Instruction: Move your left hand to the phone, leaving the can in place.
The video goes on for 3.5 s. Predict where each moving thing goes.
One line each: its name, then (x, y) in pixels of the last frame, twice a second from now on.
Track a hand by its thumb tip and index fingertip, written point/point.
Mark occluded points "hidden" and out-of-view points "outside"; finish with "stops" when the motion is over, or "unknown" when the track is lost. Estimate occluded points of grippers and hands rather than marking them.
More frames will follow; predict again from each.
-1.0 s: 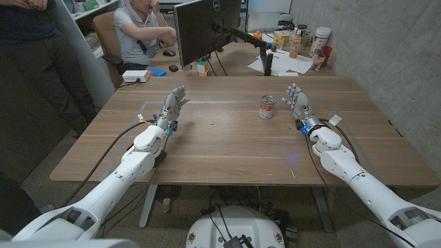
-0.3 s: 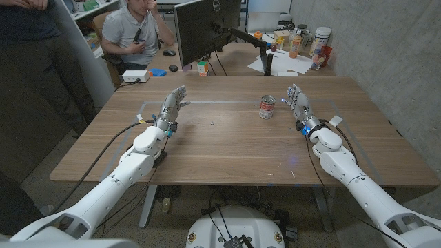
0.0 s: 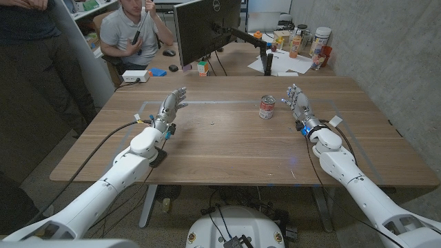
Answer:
left robot hand: (187, 105)/(185, 88) (181, 112)/(186, 98) (172, 111)/(181, 105) (172, 118)/(177, 111) (171, 125)/(172, 117) (167, 136)/(167, 125) (164, 145)/(164, 134) (157, 152)/(156, 141)

